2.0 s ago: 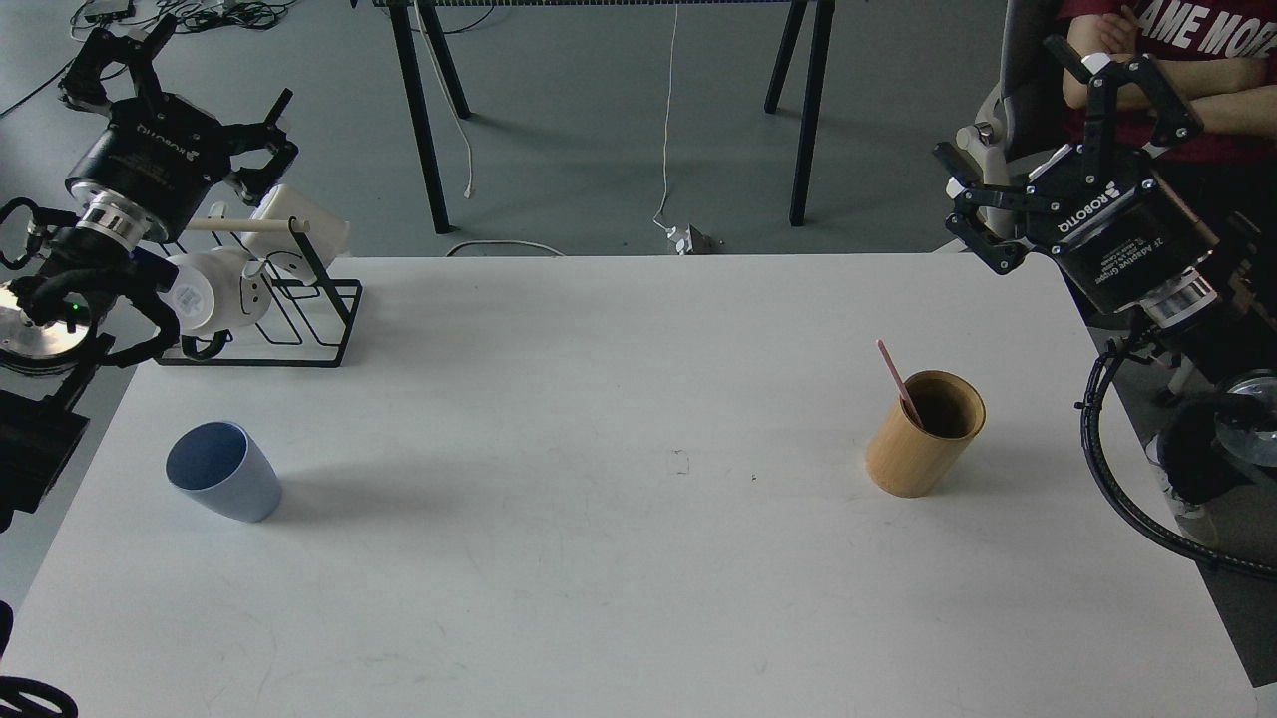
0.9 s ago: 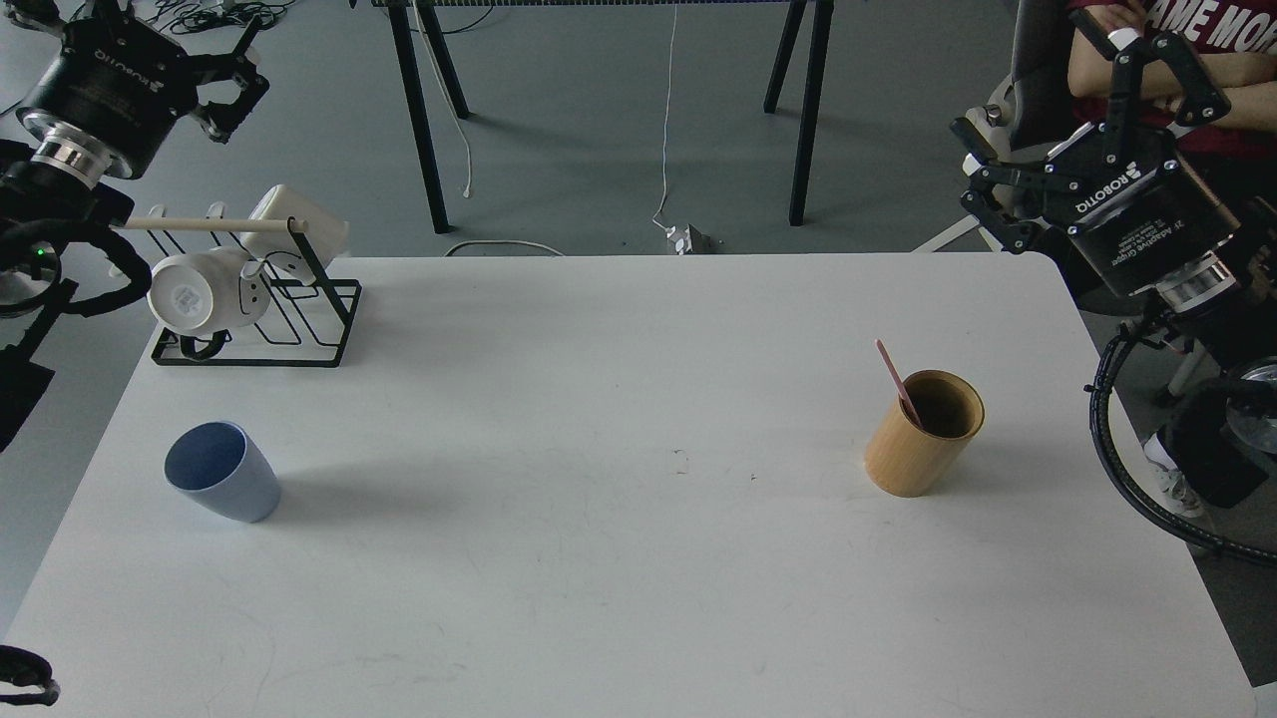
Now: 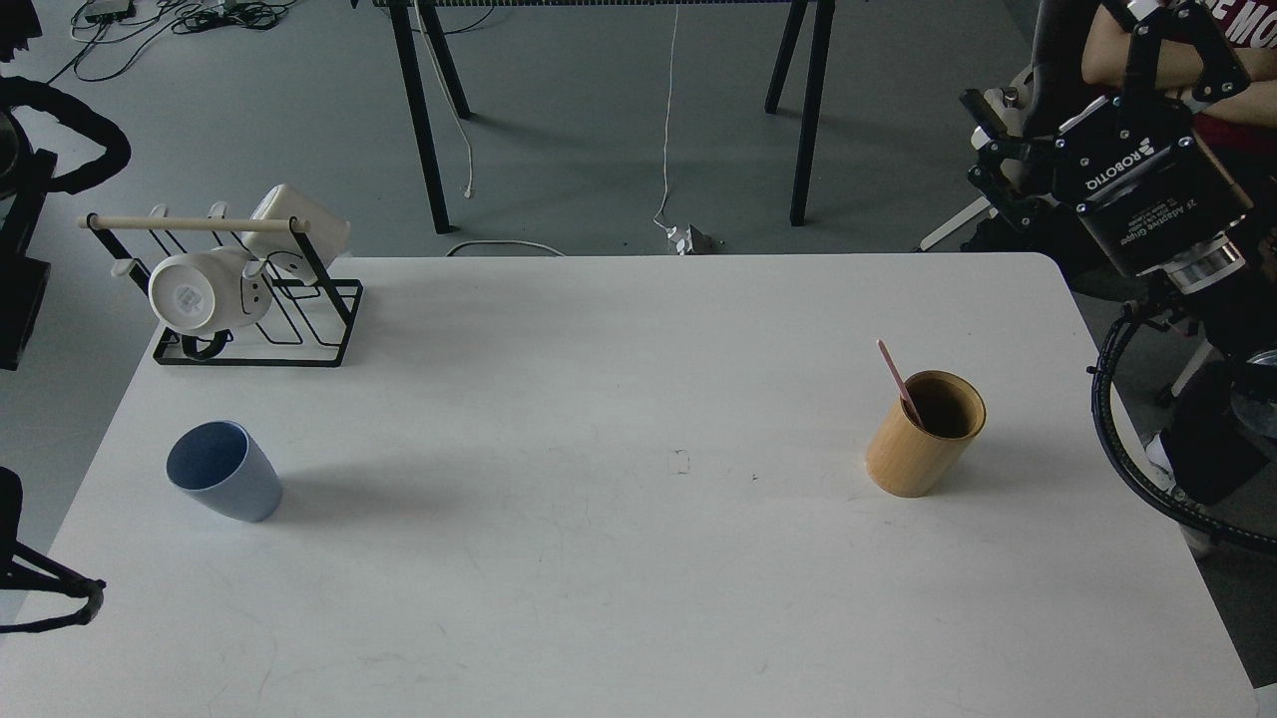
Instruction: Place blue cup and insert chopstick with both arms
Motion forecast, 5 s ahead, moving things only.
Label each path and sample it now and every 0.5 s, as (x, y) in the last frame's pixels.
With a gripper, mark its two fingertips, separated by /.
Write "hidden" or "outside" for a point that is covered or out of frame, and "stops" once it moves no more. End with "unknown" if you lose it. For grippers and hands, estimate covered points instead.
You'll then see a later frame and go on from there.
blue cup: (223, 471) (223, 471) (223, 471) (223, 471) (223, 471) (223, 471) (223, 471) (227, 471) (216, 466) (273, 376) (503, 322)
robot's left gripper: outside outside outside (109, 313)/(24, 291) (170, 395)/(93, 374) (191, 435)/(122, 415) (203, 439)/(152, 424) (195, 442)/(170, 434) (176, 449)/(173, 448) (217, 369)/(215, 368) (483, 295)/(482, 293)
robot's right gripper: outside/(970, 85) outside/(976, 91) outside/(978, 95) (1092, 9)/(977, 108) (1093, 14)/(979, 112) (1092, 27)/(979, 123) (1092, 34)/(980, 130) (1092, 41)/(981, 135) (1090, 50)/(981, 144) (1104, 48)/(995, 139) (1258, 27)/(1128, 107)

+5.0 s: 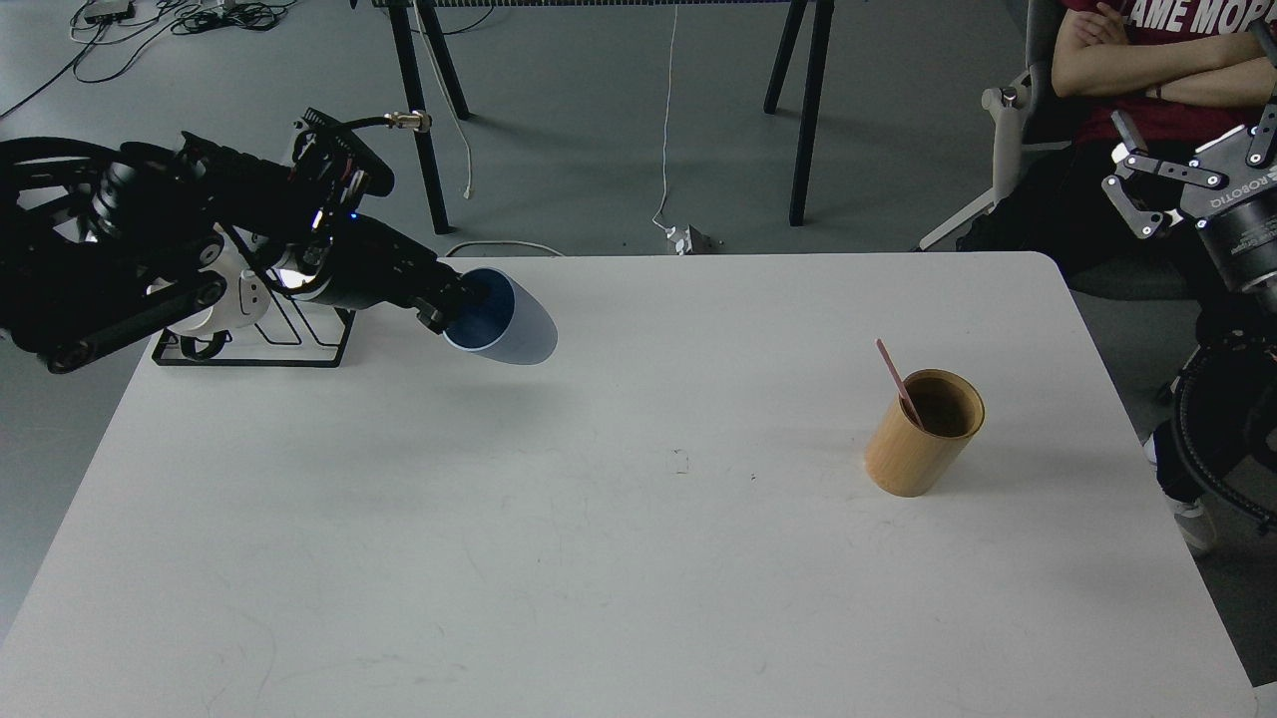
blue cup: (499, 317) (596, 419) (632, 437) (648, 443) (652, 459) stops
robot's left gripper: (473, 292)/(471, 290) (580, 382)/(579, 378) (628, 408)/(627, 403) (643, 414)/(641, 406) (638, 418)/(635, 407) (668, 433)/(651, 393) (734, 322)/(682, 295) (692, 62)/(675, 128) (680, 33)/(674, 111) (679, 58)/(673, 134) (676, 70)/(671, 145)
robot's right gripper: (1250, 26)/(1121, 107) (1262, 67)/(1137, 140) (1262, 85)/(1138, 156) (1257, 88)/(1134, 159) (1255, 92)/(1133, 162) (1255, 90)/(1132, 161) (1223, 44)/(1112, 131) (1128, 29)/(1104, 103) (1041, 243)/(1100, 220) (977, 383)/(1032, 336) (896, 384)/(946, 343)

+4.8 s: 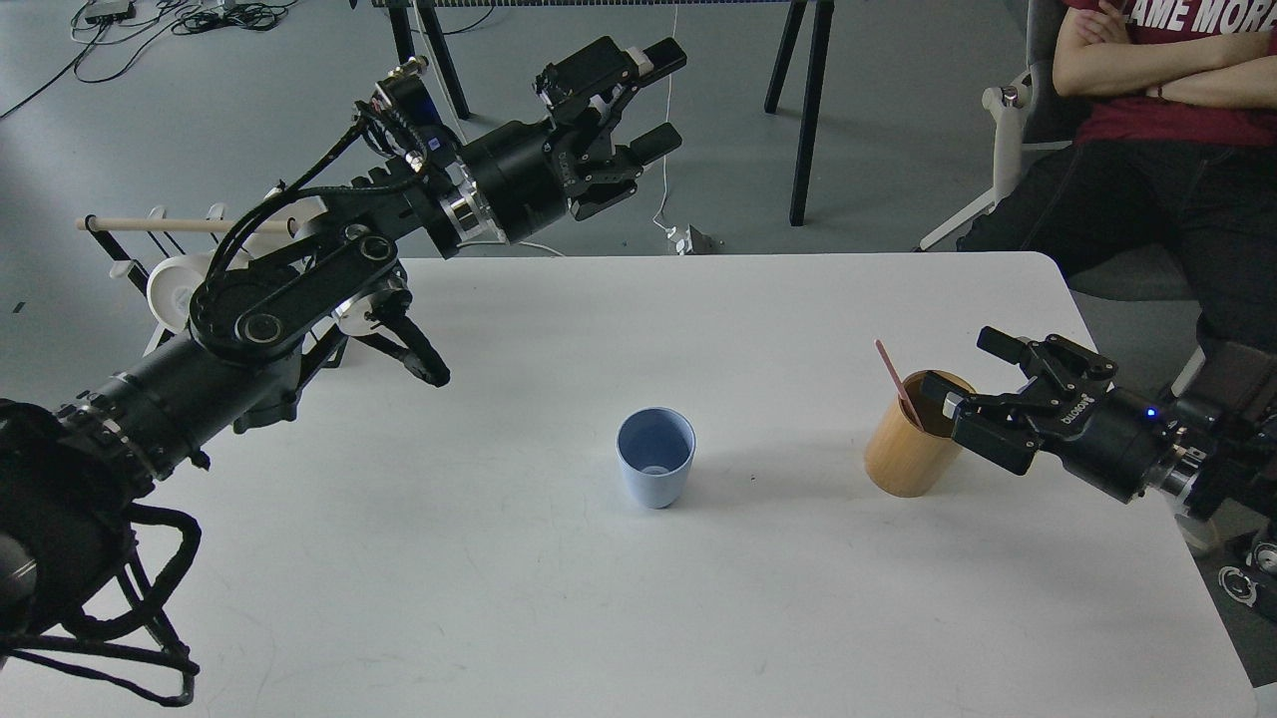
pink chopstick: (910, 401) (910, 401) (910, 401) (911, 402) (919, 401) (940, 384) (957, 305) (837, 286) (691, 322) (668, 362) (644, 399)
robot's left gripper: (679, 63)/(674, 139) (669, 76)/(665, 151) (664, 79)/(661, 154) (662, 79)/(660, 155) (661, 79)/(659, 155) (659, 77)/(658, 153) (664, 88)/(663, 163) (626, 147)/(627, 216) (594, 176)/(595, 242) stops
robot's right gripper: (923, 379)/(975, 338) (843, 373)/(886, 340) (830, 363)/(854, 342) (848, 353)/(859, 344) (876, 348)/(882, 343) (918, 334)/(919, 333) (948, 253)/(949, 253) (867, 139)/(867, 139) (662, 254)/(662, 253) (639, 294)/(639, 293) (608, 347)/(609, 345)

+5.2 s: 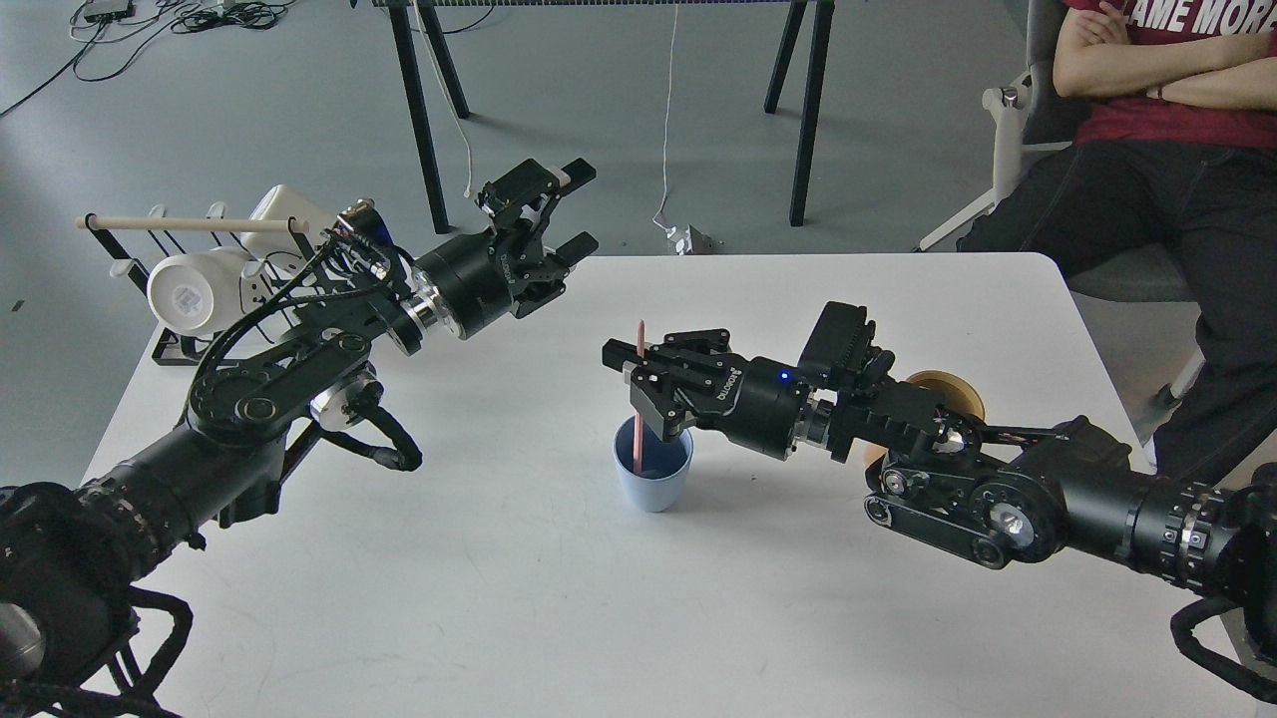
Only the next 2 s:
robot's left gripper: (590, 178)/(592, 244) (590, 177)/(592, 244) (548, 118)/(568, 193) (464, 64)/(510, 145) (364, 8)/(428, 96)
robot's right gripper: (594, 364)/(613, 342) (593, 339)/(635, 298) (775, 53)/(798, 82) (993, 17)/(937, 97) (941, 75)/(860, 171)

